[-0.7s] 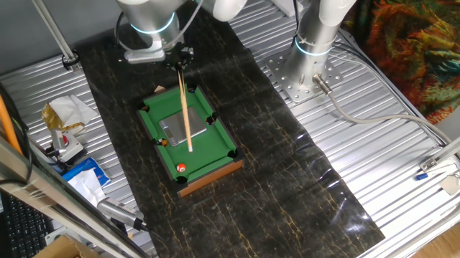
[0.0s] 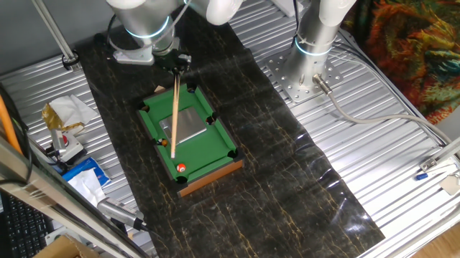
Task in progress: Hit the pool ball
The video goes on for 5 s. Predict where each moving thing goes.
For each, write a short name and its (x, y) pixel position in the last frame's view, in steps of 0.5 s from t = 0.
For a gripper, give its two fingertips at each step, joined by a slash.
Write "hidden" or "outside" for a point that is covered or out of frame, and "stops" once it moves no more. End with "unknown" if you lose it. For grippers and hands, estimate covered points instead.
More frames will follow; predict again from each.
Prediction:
wooden pool cue: (175, 113) (178, 115) (180, 118) (181, 121) (179, 127) (178, 129) (178, 118) (178, 115) (179, 113) (181, 108) (181, 105)
gripper: (179, 71)/(174, 71) (179, 76)/(174, 76) (181, 75)/(176, 75) (183, 80)/(178, 80) (179, 89)/(174, 89) (179, 85)/(174, 85) (184, 76)/(179, 75) (184, 74)/(179, 73) (185, 72)/(180, 71) (189, 65)/(184, 64) (189, 65)/(184, 64)

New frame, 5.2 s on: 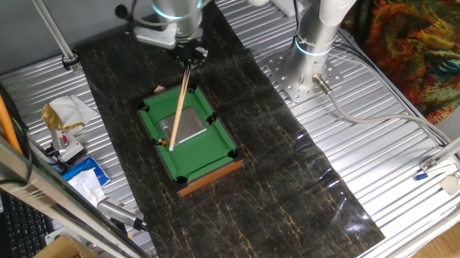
wooden pool cue: (180, 105) (175, 106) (173, 112) (170, 118) (168, 124) (167, 126) (165, 129) stops
gripper: (190, 64)/(185, 63) (188, 67)/(183, 65) (182, 77)/(177, 76) (181, 81)/(176, 79) (181, 84)/(176, 83) (180, 90)/(175, 89) (181, 93)/(176, 92) (181, 98)/(177, 97) (181, 101)/(177, 100) (182, 102)/(175, 100) (188, 97)/(168, 94)

